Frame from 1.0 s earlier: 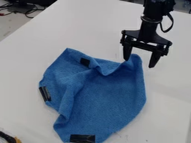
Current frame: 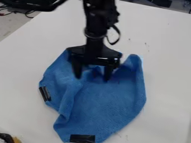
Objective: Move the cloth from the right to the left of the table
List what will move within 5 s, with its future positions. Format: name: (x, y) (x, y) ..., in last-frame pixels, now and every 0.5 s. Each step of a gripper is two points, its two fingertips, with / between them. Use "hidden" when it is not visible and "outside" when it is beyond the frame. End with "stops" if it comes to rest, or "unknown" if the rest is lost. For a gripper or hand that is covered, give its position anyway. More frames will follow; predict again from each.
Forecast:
blue cloth: (94, 93) (94, 93) (94, 93) (94, 93) (95, 94) (94, 94) (93, 95) (83, 96) (73, 96) (69, 97) (69, 97)
black robot gripper: (78, 78)/(107, 81) (48, 75)/(75, 76) (30, 92)/(56, 91) (35, 99)/(57, 97) (46, 97)/(57, 97) (45, 97)/(52, 97) (41, 88)/(46, 88) (27, 92)/(32, 91) (13, 96)/(19, 95) (7, 89)/(19, 90) (8, 76)/(28, 79)

